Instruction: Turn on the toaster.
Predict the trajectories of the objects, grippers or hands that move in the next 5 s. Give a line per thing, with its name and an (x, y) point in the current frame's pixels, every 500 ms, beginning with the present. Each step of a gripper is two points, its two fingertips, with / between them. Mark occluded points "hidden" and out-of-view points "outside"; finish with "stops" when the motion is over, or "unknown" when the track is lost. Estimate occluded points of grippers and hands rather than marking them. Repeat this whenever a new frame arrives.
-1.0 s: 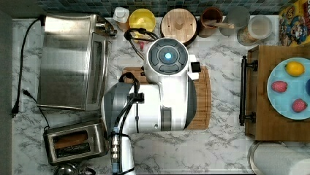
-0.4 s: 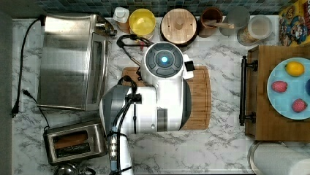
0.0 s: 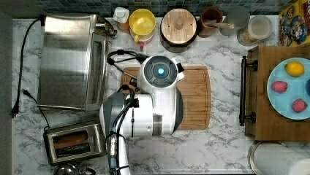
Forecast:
gripper: (150, 89)/(146, 88) (136, 108)/(132, 107) (127, 113)/(123, 113) (118, 121)/(113, 121) (113, 130)/(109, 131) (116, 132)/(111, 133) (115, 135)/(110, 136) (115, 134)/(111, 135) (117, 131)/(113, 132) stops

